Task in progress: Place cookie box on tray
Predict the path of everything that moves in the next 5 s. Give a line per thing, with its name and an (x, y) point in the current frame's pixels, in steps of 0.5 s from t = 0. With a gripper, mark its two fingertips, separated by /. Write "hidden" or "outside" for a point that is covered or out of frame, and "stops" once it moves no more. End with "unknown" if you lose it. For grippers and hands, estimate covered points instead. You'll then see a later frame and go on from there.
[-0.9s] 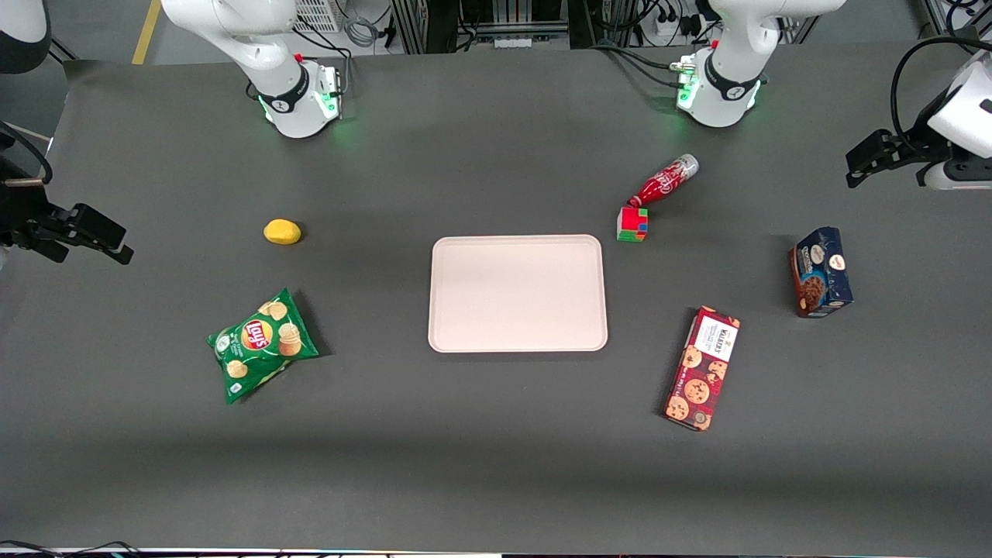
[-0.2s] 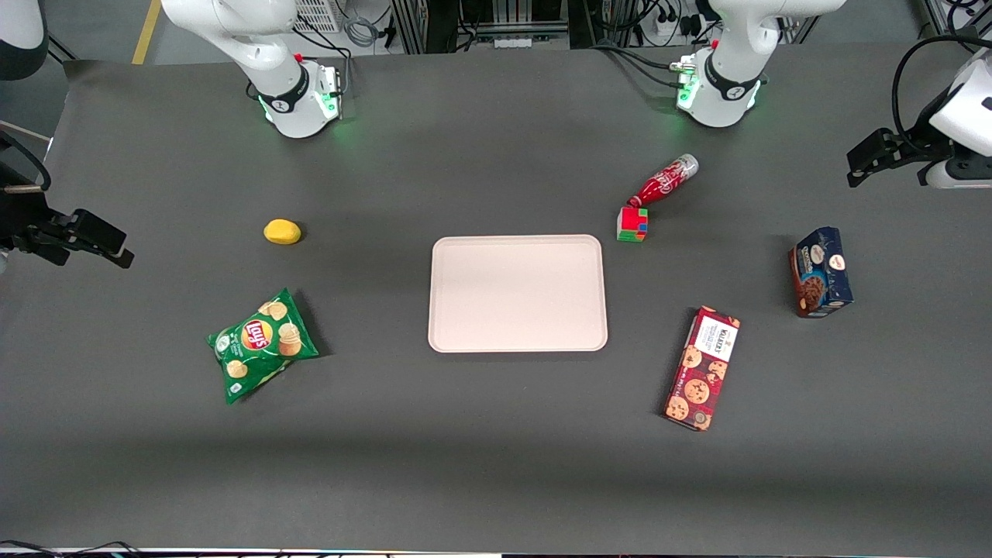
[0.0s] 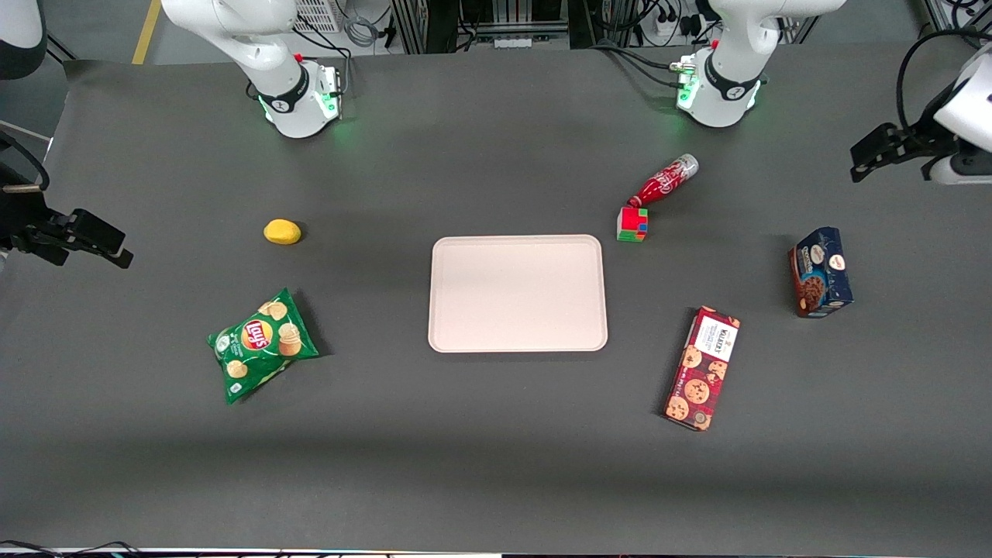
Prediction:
blue cookie box: (820, 273) (820, 273) (820, 273) (820, 273) (823, 273) (849, 275) (851, 256) (738, 228) (626, 253) (606, 274) (594, 287)
right gripper: (851, 169)/(854, 181) (882, 205)/(884, 217) (846, 245)/(850, 258) (817, 261)/(823, 276) (818, 265)/(823, 276) (849, 263)/(853, 275) (851, 242)/(854, 256) (736, 212)/(739, 227) (617, 237)/(623, 248) (598, 266)/(609, 271) (585, 280)/(603, 282)

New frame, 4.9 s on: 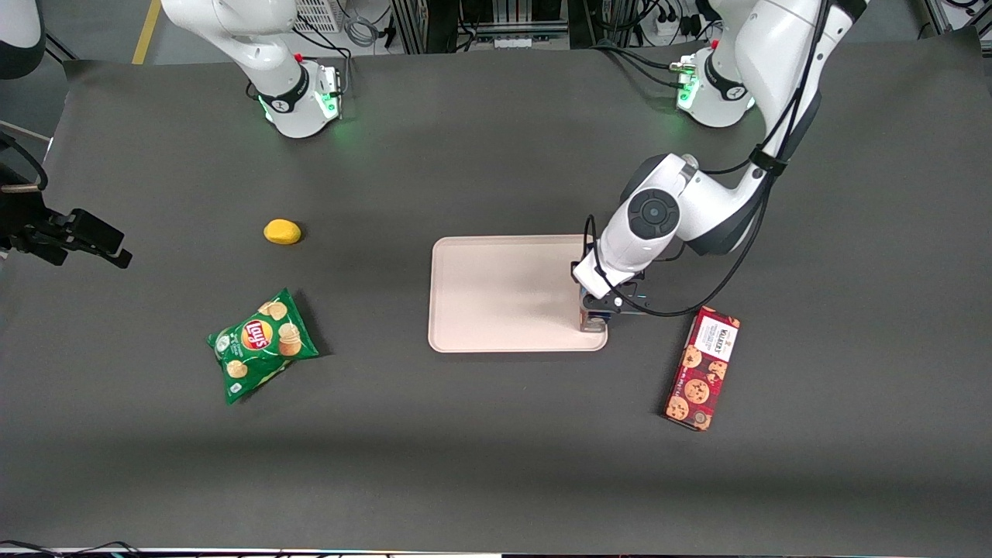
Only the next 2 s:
right gripper: (586, 282)/(603, 284) (583, 271)/(603, 274) (690, 230)/(695, 245) (767, 176)/(771, 189) (829, 132)/(832, 143)

